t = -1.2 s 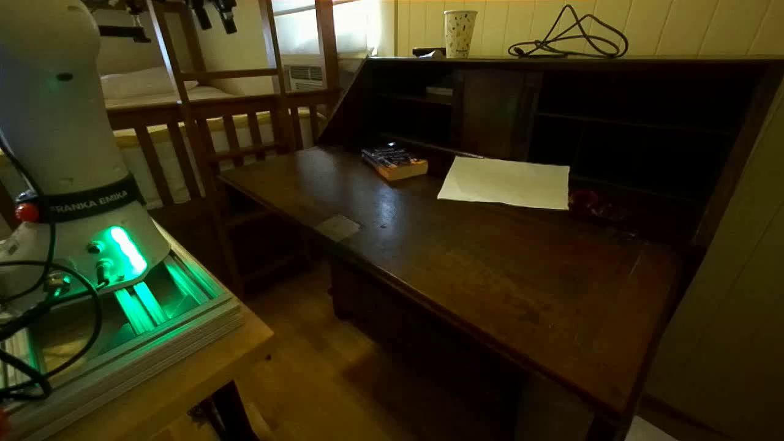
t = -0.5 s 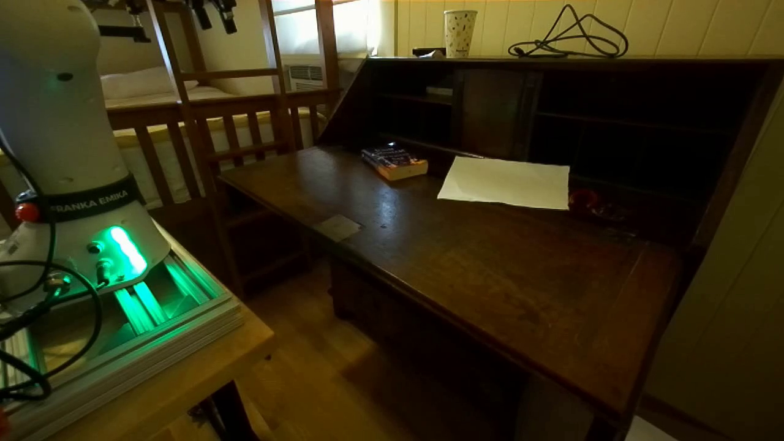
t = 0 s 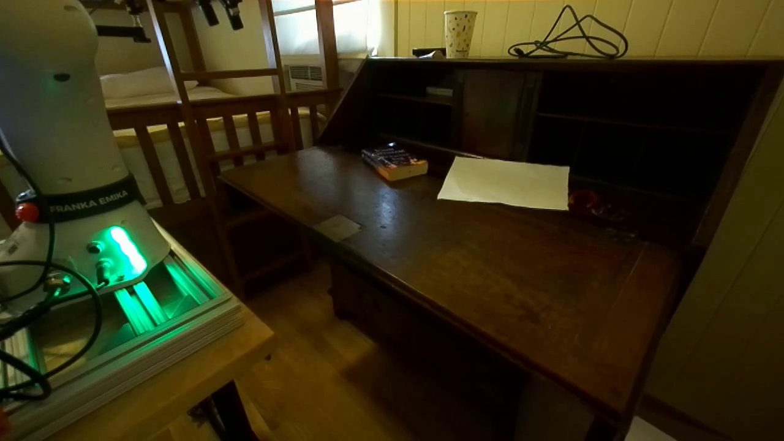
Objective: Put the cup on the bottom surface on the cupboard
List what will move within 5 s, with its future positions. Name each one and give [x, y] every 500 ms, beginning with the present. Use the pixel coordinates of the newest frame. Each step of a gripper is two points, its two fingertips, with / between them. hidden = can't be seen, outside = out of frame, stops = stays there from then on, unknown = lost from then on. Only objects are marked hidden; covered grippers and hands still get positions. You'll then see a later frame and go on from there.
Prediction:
black robot gripper: [213, 25]/[238, 28] outside outside outside outside outside outside outside outside outside [435, 6]/[450, 0]

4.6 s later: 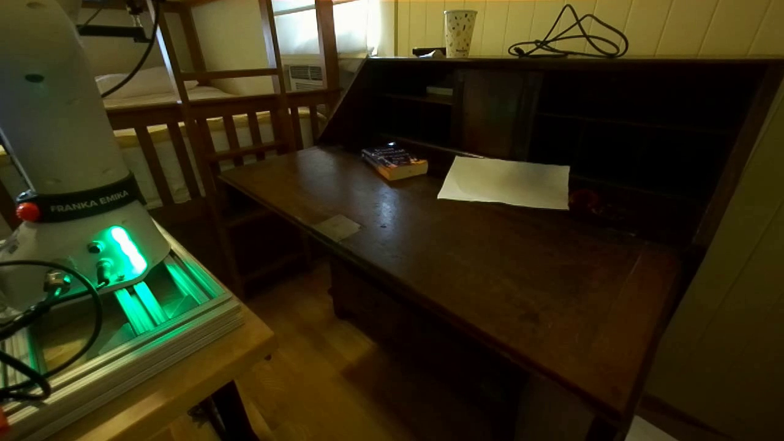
speckled paper cup: [459, 33] [459, 33] [460, 33] [462, 28] [469, 23] [468, 39] [458, 72] [465, 77] [475, 101] [484, 125] [488, 139]
black robot gripper: outside [435, 7]/[450, 1] [440, 13]/[451, 12] [444, 13]/[451, 11] outside outside [449, 44]/[456, 44] [459, 50]/[465, 51] [472, 74]/[477, 76] [484, 98]/[490, 101] [488, 113]/[493, 115]

